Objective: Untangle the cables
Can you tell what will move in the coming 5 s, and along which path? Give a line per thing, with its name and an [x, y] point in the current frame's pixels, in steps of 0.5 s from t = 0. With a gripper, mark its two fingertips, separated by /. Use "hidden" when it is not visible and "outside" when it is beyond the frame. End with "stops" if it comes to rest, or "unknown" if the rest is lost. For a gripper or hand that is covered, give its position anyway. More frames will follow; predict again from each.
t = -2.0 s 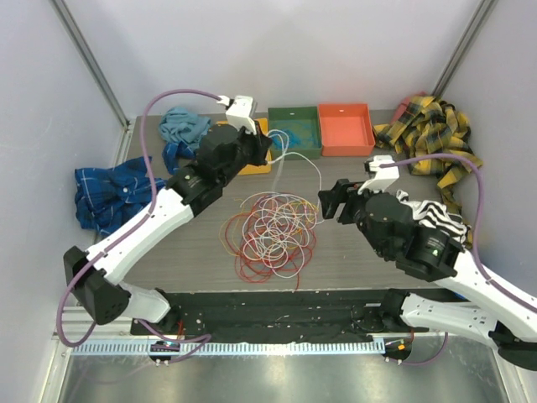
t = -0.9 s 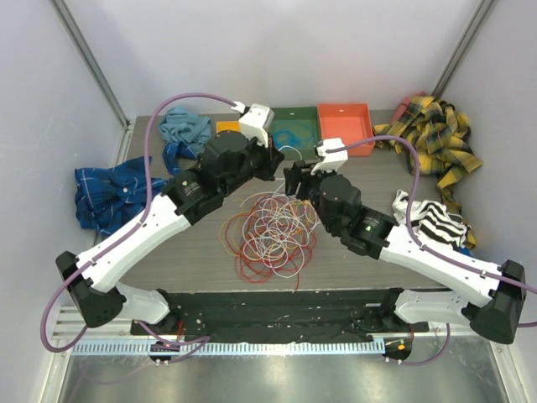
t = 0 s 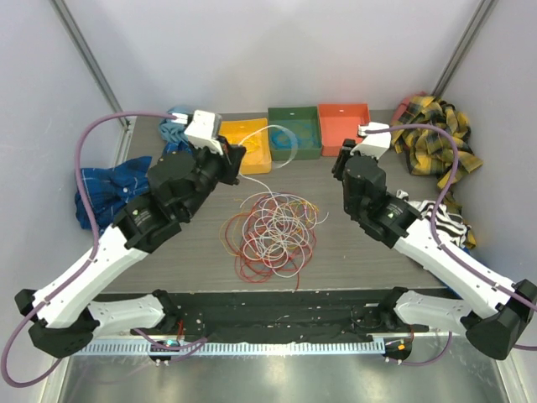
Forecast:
white cable: [270, 163] [273, 163] [280, 156] [283, 154] [285, 156] [297, 148] [319, 110] [343, 112] [350, 107] [349, 94] [337, 125]
robot's left gripper: [245, 147]/[245, 147] [246, 140]/[246, 140] [266, 119]/[266, 119] [271, 121]/[271, 121] [272, 124]/[272, 124] [253, 149]/[286, 157] [221, 169]/[254, 171] [204, 203]/[234, 201] [213, 211]/[243, 209] [219, 210]/[248, 209] [223, 210]/[253, 210]
robot's right gripper: [343, 150]/[353, 151] [325, 162]/[342, 162] [287, 199]/[301, 193] [283, 198]/[294, 195] [284, 193]/[294, 191] [298, 146]/[298, 146] [352, 56]/[352, 56] [379, 18]/[379, 18] outside outside [359, 83]/[364, 86]

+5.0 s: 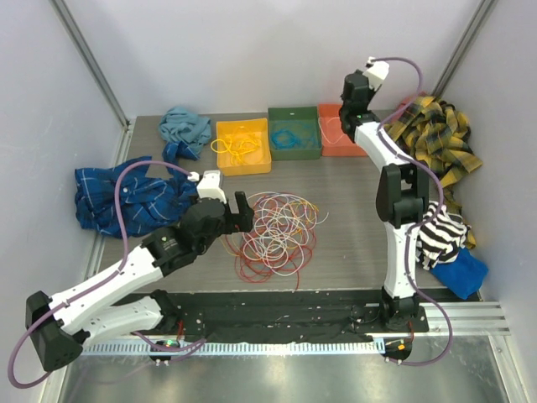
white cable: [274, 242] [274, 242] [274, 242] [274, 242] [273, 240] [282, 217] [330, 133] [331, 135] [333, 140] stops
white cable: [275, 230] [275, 230] [275, 230] [275, 230] [275, 229] [276, 223] [281, 212] [289, 214] [297, 214] stops
robot's left gripper: [223, 210]/[253, 210] [225, 211]/[254, 211] [227, 217]/[256, 214] [226, 222]/[254, 218] [225, 223]/[253, 220] [224, 223]/[252, 219] [223, 223]/[250, 219] [224, 222]/[252, 218] [255, 188]/[283, 190] [285, 170]/[310, 180] [290, 197]/[311, 211]
robot's right gripper: [354, 87]/[364, 93] [321, 102]/[348, 112] [294, 197]/[306, 199] [271, 202]/[286, 207] [267, 206]/[273, 208] [274, 178]/[274, 178] [368, 24]/[368, 24] [362, 41]/[362, 41] [352, 74]/[352, 74] [349, 84]/[349, 84] [350, 79]/[350, 79]

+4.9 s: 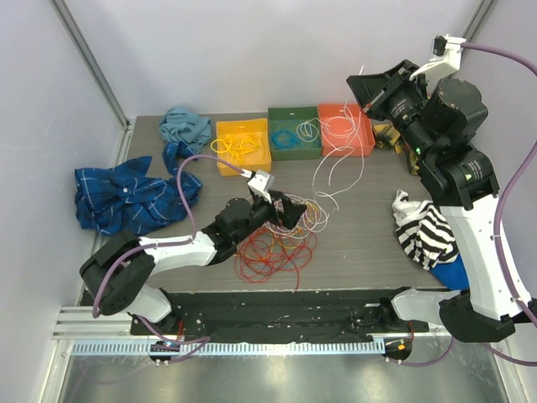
white cable: [335, 139] [332, 139] [332, 136] [325, 131] [341, 130] [345, 126] [332, 125] [328, 128] [326, 130] stops
white cable: [300, 212] [300, 210] [301, 202] [263, 196] [244, 203] [239, 211] [240, 217] [240, 219] stops
robot's left gripper: [283, 193]/[306, 205] [303, 198]/[323, 212] [315, 187]/[315, 188] [233, 145]/[233, 145] [202, 187]/[202, 187] [214, 197]/[214, 197] [214, 209]/[214, 209] [217, 212]/[217, 212] [218, 214]/[218, 214] [219, 217]/[219, 217] [223, 217]/[223, 217]
robot's right gripper: [351, 79]/[351, 79] [347, 83]/[347, 83] [352, 92]/[352, 92] [389, 91]/[389, 91] [450, 82]/[450, 82] [418, 75]/[418, 75] [365, 72]/[365, 72] [361, 39]/[361, 39] [360, 65]/[360, 65] [335, 100]/[354, 108] [312, 104]/[323, 107]

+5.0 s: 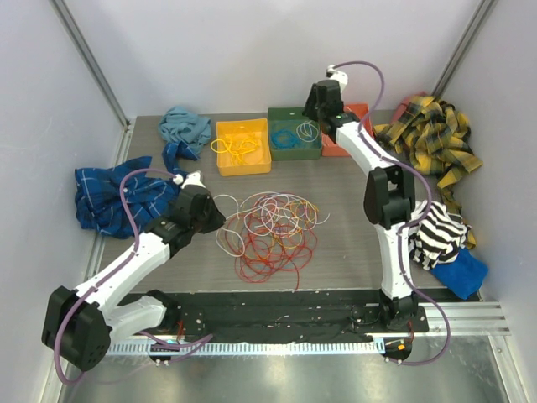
white cable: [323, 129] [323, 129] [323, 129] [323, 129] [323, 129] [326, 126] [337, 125] [338, 130] stops
white cable: [242, 222] [242, 222] [243, 223] [243, 223] [243, 223] [243, 222] [245, 220] [244, 221] [244, 222] [243, 220] [245, 209]
robot's left gripper: [223, 218]/[223, 218] [224, 219]/[224, 219] [224, 220]/[224, 220] [224, 222]/[225, 222] [225, 222]/[226, 222] [225, 220]/[226, 220] [230, 216]/[230, 216] [229, 218]/[229, 218] [226, 218]/[227, 218] [226, 216]/[226, 216] [228, 195]/[229, 195]
robot's right gripper: [305, 108]/[316, 112] [297, 130]/[308, 133] [298, 129]/[309, 131] [301, 137]/[305, 137] [304, 131]/[304, 131] [312, 95]/[312, 95] [347, 43]/[347, 43] [352, 74]/[352, 74] [343, 100]/[352, 103] [321, 100]/[345, 108] [276, 187]/[291, 186]

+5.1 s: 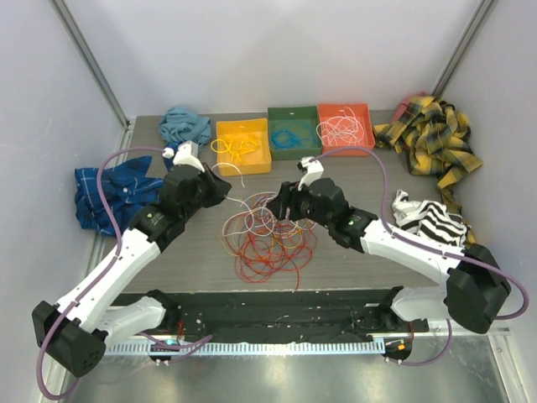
white cable: [245, 206] [244, 203] [244, 203] [270, 166] [306, 118] [315, 130] [315, 130] [325, 107] [338, 114] [354, 129] [361, 161]
robot's left gripper: [229, 185]/[229, 185] [228, 182]/[228, 182] [228, 180]/[228, 180] [208, 184]/[229, 177] [182, 194]/[210, 183] [193, 211]/[220, 201] [246, 203]/[271, 203] [285, 179]/[297, 181] [276, 142]/[276, 142] [266, 111]/[266, 111] [259, 156]/[260, 156]
robot's right gripper: [269, 204]/[284, 200] [254, 222]/[267, 215] [245, 222]/[256, 216] [253, 201]/[253, 201] [327, 66]/[327, 66] [361, 5]/[361, 5] [364, 2]/[364, 2] [353, 27]/[353, 27] [363, 57]/[363, 57] [380, 78]/[380, 78] [372, 108]/[372, 108]

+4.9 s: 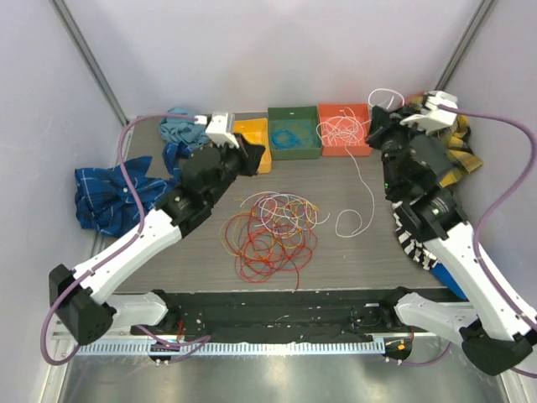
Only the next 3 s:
white cable: [362, 165] [352, 135] [343, 130] [338, 128] stops
robot's left gripper: [263, 146]/[263, 146] [237, 193]/[238, 193] [239, 207]/[239, 207] [244, 211]/[245, 211] [242, 211]/[247, 211] [215, 206]/[244, 202] [208, 212]/[237, 207]
robot's right gripper: [377, 108]/[377, 108] [375, 24]/[375, 24] [381, 9]/[381, 9] [353, 92]/[353, 92] [342, 101]/[360, 110] [330, 100]/[354, 110] [303, 199]/[329, 199]

